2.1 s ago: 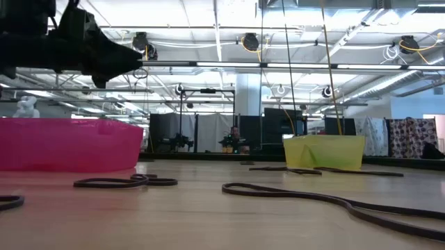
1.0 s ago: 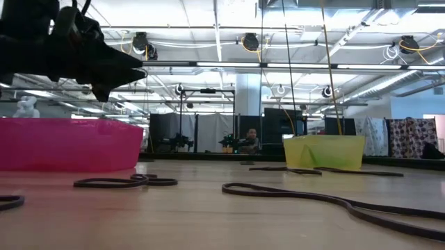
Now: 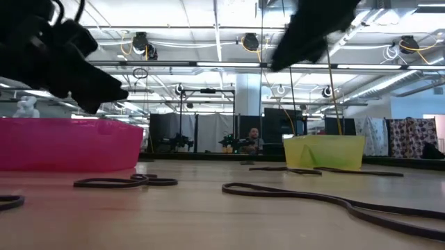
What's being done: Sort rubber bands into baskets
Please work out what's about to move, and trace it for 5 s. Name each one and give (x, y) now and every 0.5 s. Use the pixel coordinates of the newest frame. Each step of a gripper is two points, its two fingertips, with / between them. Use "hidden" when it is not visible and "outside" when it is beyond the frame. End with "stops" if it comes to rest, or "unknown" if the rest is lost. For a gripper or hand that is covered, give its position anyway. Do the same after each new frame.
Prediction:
black rubber band: (126, 181) (126, 181) (126, 181) (138, 180) (194, 172) (359, 116) hidden hidden hidden hidden hidden
robot's left gripper: (127, 95)/(119, 85) (131, 90)/(125, 84) (129, 95)/(123, 90) (129, 95)/(123, 90) (129, 95)/(123, 90) (132, 92)/(127, 88) (147, 69)/(146, 66) (151, 72)/(152, 67) (151, 83)/(153, 79) (150, 89)/(153, 85) (136, 130)/(143, 129)
robot's right gripper: (279, 62)/(277, 69) (151, 101)/(152, 104) (120, 146)/(120, 148) (164, 203)/(164, 197) (188, 175)/(188, 175) (334, 63)/(334, 64) outside outside outside outside (372, 63)/(369, 67)

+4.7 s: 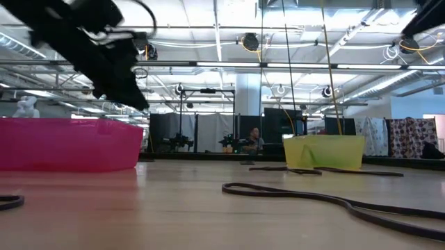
black rubber band: (139, 160) (139, 160) (139, 160) (150, 148) (164, 132) (209, 68) (263, 10) hidden hidden hidden hidden
robot's left gripper: (143, 109)/(148, 107) (127, 151)/(134, 150) (127, 162)/(133, 163) (135, 156)/(135, 156) (168, 118)/(168, 118) (207, 49)/(207, 49) outside outside outside outside outside
robot's right gripper: (418, 27)/(405, 33) (358, 48)/(352, 56) (315, 58)/(312, 64) (294, 73)/(294, 78) (290, 78)/(290, 82) (288, 88)/(288, 91) (297, 103)/(297, 104) (312, 114)/(311, 115) (333, 119)/(328, 120) (370, 123)/(363, 123) (374, 118)/(368, 119)

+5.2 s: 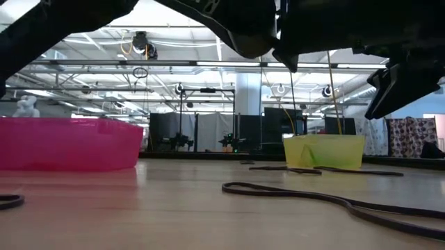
black rubber band: (286, 170) (286, 170) (285, 170) (284, 170) (284, 170) (330, 121) (377, 72) (414, 33) hidden hidden hidden
robot's left gripper: outside (333, 57)/(333, 50) (195, 64)/(194, 65) (152, 92)/(152, 95) (156, 103)/(156, 104) (162, 120)/(162, 120) (151, 131)/(152, 130) (147, 130)/(149, 132) (147, 130)/(149, 132) (146, 131)/(148, 132) (131, 130)/(134, 132)
robot's right gripper: (374, 118)/(367, 119) (353, 108)/(350, 108) (314, 106)/(314, 107) (279, 151)/(279, 148) (260, 179)/(259, 175) (273, 171)/(273, 171) (285, 60)/(285, 60) outside outside outside outside

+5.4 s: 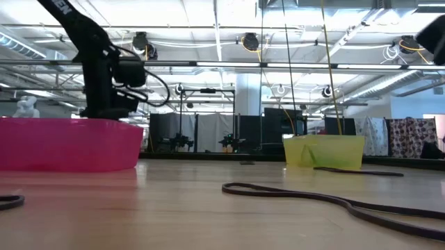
black rubber band: hidden hidden hidden hidden (184, 69) (211, 36) hidden hidden hidden hidden hidden
robot's left gripper: (104, 149)/(107, 151) (110, 157)/(114, 158) (118, 163)/(118, 163) (146, 121)/(146, 121) (188, 61)/(188, 61) (263, 14)/(263, 13) outside outside outside (337, 137)/(335, 136) (211, 143)/(202, 144)
robot's right gripper: outside/(442, 62) (410, 59)/(395, 68) (404, 65)/(391, 75) (401, 67)/(387, 75) (374, 78)/(363, 82) (340, 82)/(337, 82) (343, 88)/(344, 88) (345, 90)/(346, 90) (344, 89)/(346, 90) (340, 86)/(342, 85) (324, 71)/(327, 72)

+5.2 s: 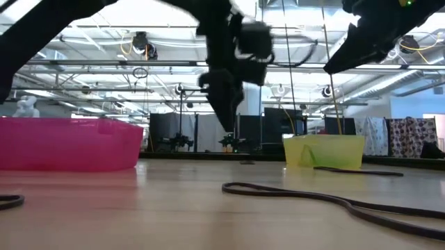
black rubber band: (247, 163) (247, 163) (247, 163) (247, 162) (248, 162) (249, 161) (257, 137) hidden hidden hidden hidden
robot's left gripper: (229, 133)/(225, 133) (245, 152)/(247, 148) (250, 163)/(250, 167) (243, 163)/(245, 164) (242, 164)/(243, 165) (245, 164)/(245, 164) (251, 100)/(251, 100) (344, 33)/(344, 33) outside outside outside
robot's right gripper: (324, 71)/(327, 74) (327, 91)/(329, 92) (325, 120)/(327, 117) (322, 118)/(324, 116) (323, 119)/(324, 117) (323, 120)/(324, 117) (330, 123)/(329, 121) (367, 101)/(368, 99) (377, 101)/(377, 99) (406, 100)/(402, 100) (421, 119)/(414, 116)

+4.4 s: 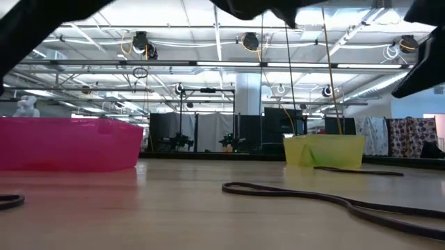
black rubber band: (341, 205) (341, 205) (341, 205) (341, 205) (341, 205) (341, 205) (358, 191) (375, 176) hidden hidden hidden
robot's left gripper: outside outside outside (296, 70)/(297, 68) (263, 98)/(255, 92) (280, 165)/(271, 166) (273, 197)/(266, 199) (310, 159)/(310, 159) outside outside outside
robot's right gripper: (395, 96)/(393, 96) (420, 118)/(414, 116) (422, 120)/(415, 117) (372, 118)/(367, 117) (353, 118)/(350, 117) (353, 119)/(350, 117) (355, 119)/(351, 118) (378, 125)/(370, 125) (427, 116)/(412, 118) (441, 108)/(424, 108) (435, 109)/(420, 108)

